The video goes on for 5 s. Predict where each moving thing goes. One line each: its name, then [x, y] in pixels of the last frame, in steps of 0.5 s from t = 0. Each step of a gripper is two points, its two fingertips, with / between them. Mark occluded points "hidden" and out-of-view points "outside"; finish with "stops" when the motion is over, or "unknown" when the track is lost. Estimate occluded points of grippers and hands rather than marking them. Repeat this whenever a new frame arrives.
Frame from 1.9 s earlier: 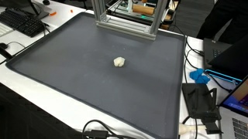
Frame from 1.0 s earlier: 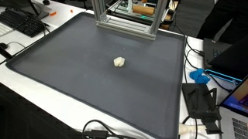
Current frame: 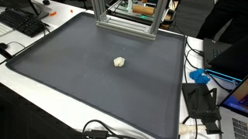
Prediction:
wooden roller with handle: [144, 7] [144, 7] [144, 7] [144, 5] [145, 1] [147, 1] [147, 5] [146, 10] [141, 20] [134, 33] [126, 44]
black robot gripper: outside outside outside outside outside outside outside outside outside [129, 4]/[146, 10] [124, 13]/[138, 21]

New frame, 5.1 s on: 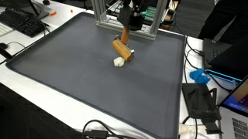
white dough: [119, 62] [119, 62] [120, 62] [120, 62] [120, 62] [118, 64] [116, 65] [116, 65] [116, 66] [117, 66] [118, 66]
wooden roller with handle: [124, 46] [119, 50] [121, 51] [123, 52] [126, 53] [122, 56] [118, 58] [111, 60] [110, 61] [117, 60] [124, 58]
black robot gripper: [122, 17]/[135, 25] [119, 24]/[127, 33] [122, 26]/[129, 36] [125, 28]/[131, 37] [127, 30]/[134, 39] [124, 32]/[131, 41] [119, 34]/[126, 43] [113, 36]/[120, 45] [113, 37]/[121, 46] [117, 36]/[127, 45] [123, 35]/[134, 43]

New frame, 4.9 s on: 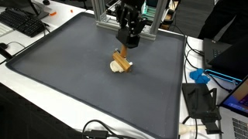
wooden roller with handle: [122, 58] [128, 56] [130, 55] [129, 54] [128, 54] [126, 54] [125, 55] [123, 57] [123, 59] [124, 61] [124, 62]
black robot gripper: [121, 35]/[133, 43] [126, 34]/[138, 42] [128, 33]/[141, 40] [126, 31]/[140, 37] [123, 29]/[140, 35] [121, 28]/[139, 33] [119, 32]/[138, 36] [117, 37]/[135, 38] [116, 41]/[134, 40] [117, 44]/[134, 42] [117, 45]/[135, 43]

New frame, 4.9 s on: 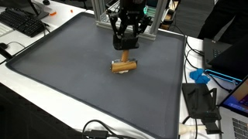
wooden roller with handle: [124, 63] [123, 60] [121, 57] [119, 52] [117, 50] [117, 52] [118, 54] [117, 57] [117, 60] [116, 64] [117, 62]
black robot gripper: [117, 45]/[135, 43] [116, 43]/[134, 42] [114, 41]/[131, 39] [111, 38]/[128, 36] [110, 36]/[126, 34] [110, 37]/[126, 36] [110, 38]/[126, 39] [110, 39]/[126, 41] [109, 41]/[126, 44] [109, 43]/[125, 47] [111, 42]/[126, 46]

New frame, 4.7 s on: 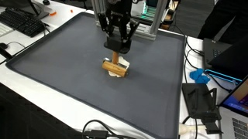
wooden roller with handle: [115, 65] [118, 60] [121, 55] [123, 52] [122, 55] [121, 60] [122, 65] [122, 69] [123, 69] [124, 64] [125, 48]
black robot gripper: [109, 44]/[125, 49] [112, 40]/[128, 45] [114, 36]/[130, 40] [115, 35]/[131, 38] [114, 38]/[130, 41] [113, 42]/[130, 44] [114, 47]/[132, 48] [114, 49]/[132, 50] [114, 49]/[133, 50] [114, 44]/[134, 45] [116, 25]/[136, 27]

